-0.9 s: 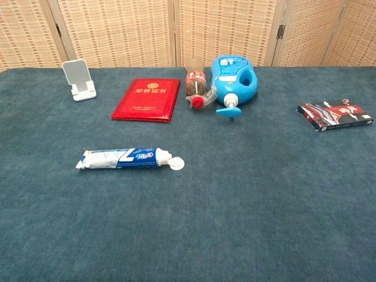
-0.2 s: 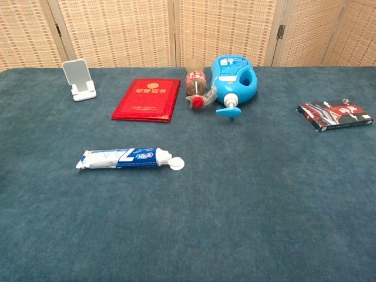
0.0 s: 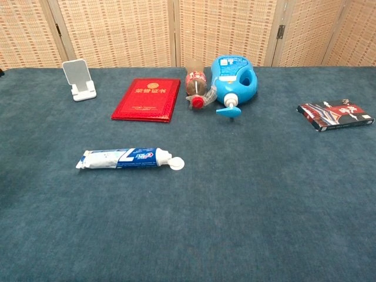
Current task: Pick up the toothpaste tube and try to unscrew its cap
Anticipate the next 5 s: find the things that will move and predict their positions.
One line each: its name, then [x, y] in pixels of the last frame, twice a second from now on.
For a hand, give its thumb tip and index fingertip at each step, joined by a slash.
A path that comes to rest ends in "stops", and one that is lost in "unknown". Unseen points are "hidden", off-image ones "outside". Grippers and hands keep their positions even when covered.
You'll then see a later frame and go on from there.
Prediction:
blue and white toothpaste tube: [129, 159] [129, 159] [129, 159] [129, 159] [126, 155] [124, 153] [123, 149] [127, 126] [140, 100] [154, 84] [160, 75]
left robot hand: outside [68, 137]/[96, 92] [104, 161]/[129, 123] [116, 165]/[132, 141] [114, 163]/[128, 141] [112, 161]/[123, 143] [112, 156]/[119, 141] [115, 134]/[120, 119] [124, 112]/[131, 94] [135, 99]/[144, 78] [140, 91]/[149, 66]
right robot hand: outside outside outside outside outside outside outside outside outside [310, 89]/[340, 2] [255, 81]/[268, 0]

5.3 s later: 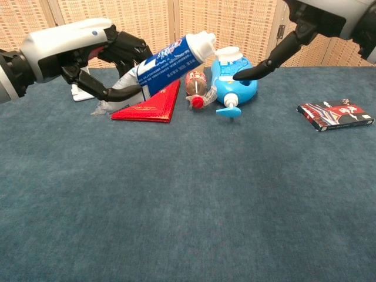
blue and white toothpaste tube: [161, 71] [162, 79] [158, 98] [140, 63] [148, 55] [156, 57] [158, 57] [157, 58] [153, 61] [148, 77] [134, 119]
left robot hand: [142, 88]/[150, 62] [141, 95]/[152, 70] [140, 109]/[151, 88] [123, 84]/[130, 61] [133, 76]/[137, 50] [141, 78]/[145, 51] [144, 78]/[147, 51] [144, 79]/[147, 51] [141, 78]/[145, 52] [135, 91]/[141, 68] [124, 127]/[132, 110]
right robot hand: [233, 78]/[244, 0] [223, 73]/[233, 0] [219, 73]/[226, 0] [230, 76]/[235, 0] [198, 24]/[200, 2] [177, 0]/[184, 0] [156, 1]/[174, 0] [137, 2]/[173, 0] [141, 12]/[167, 4] [142, 16]/[165, 8] outside

